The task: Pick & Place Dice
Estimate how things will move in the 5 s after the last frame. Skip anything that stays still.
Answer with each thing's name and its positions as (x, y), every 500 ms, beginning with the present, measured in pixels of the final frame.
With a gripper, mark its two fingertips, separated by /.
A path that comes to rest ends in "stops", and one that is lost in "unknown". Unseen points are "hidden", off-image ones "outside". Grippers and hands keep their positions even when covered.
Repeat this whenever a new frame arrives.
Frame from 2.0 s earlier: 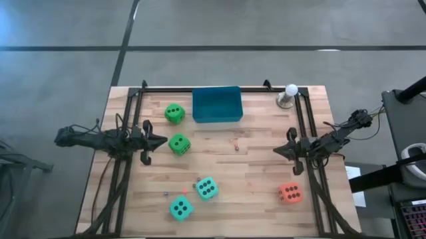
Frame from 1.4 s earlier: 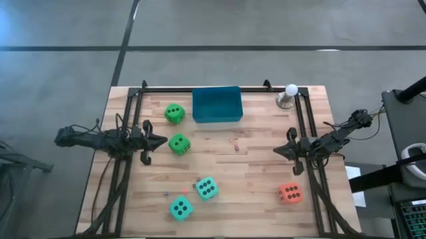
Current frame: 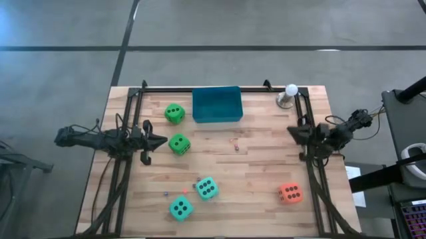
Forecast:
robot's left gripper: (168, 139)/(168, 141) (168, 139)/(168, 141) (168, 139)/(168, 141) (168, 139)/(168, 141) (168, 138)/(168, 140) (157, 126)/(157, 128) (160, 115)/(161, 117) (163, 113)/(163, 115) (159, 110)/(160, 111) (160, 110)/(161, 111) (174, 108)/(174, 108)
robot's right gripper: (287, 127)/(287, 127) (294, 108)/(294, 108) (291, 106)/(291, 106) (290, 120)/(290, 120) (287, 126)/(287, 126) (287, 124)/(287, 124) stops

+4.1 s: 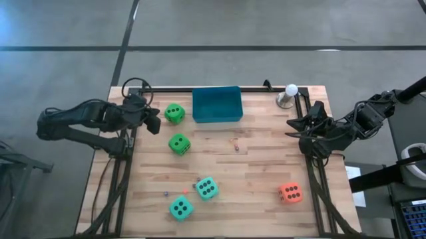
robot's left gripper: (159, 109)/(160, 110) (160, 110)/(162, 111) (175, 109)/(175, 109) (175, 110)/(175, 110) (173, 109)/(177, 112) (167, 104)/(178, 112) (168, 105)/(179, 114) stops

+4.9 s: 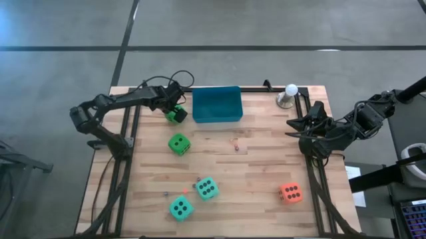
green foam die: (174, 114) (174, 114) (174, 114) (174, 114) (174, 114) (175, 111) (179, 100) (187, 94) (199, 94) (202, 97) (200, 99)
robot's left gripper: (169, 107)/(181, 116) (168, 106)/(181, 114) (169, 108)/(181, 116) (170, 108)/(181, 116) (170, 108)/(180, 115) (170, 105)/(181, 112) (171, 94)/(182, 102) (181, 82)/(190, 93) (199, 83)/(203, 97) (203, 87)/(204, 101) (201, 90)/(202, 104)

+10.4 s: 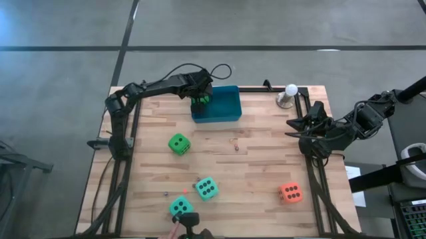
robot's left gripper: (200, 87)/(201, 102) (200, 86)/(202, 101) (200, 84)/(201, 99) (200, 84)/(202, 99) (200, 82)/(202, 98) (191, 82)/(196, 97) (171, 97)/(181, 112) (168, 118)/(179, 131) (169, 125)/(181, 137) (170, 128)/(181, 140) (173, 132)/(184, 144)

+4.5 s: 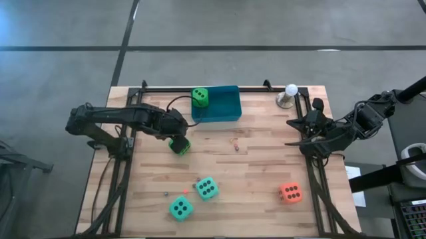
green foam die: (179, 144) (179, 144) (179, 144) (179, 144) (179, 144) (179, 144) (180, 144) (181, 145) (180, 145) (182, 139) (189, 126)
robot's left gripper: (170, 128)/(181, 140) (173, 132)/(184, 144) (176, 135)/(185, 148) (172, 139)/(182, 151) (172, 138)/(183, 149) (173, 133)/(185, 145) (172, 137)/(183, 148) (173, 138)/(184, 149) (173, 138)/(184, 150) (174, 136)/(185, 147) (183, 114)/(193, 126)

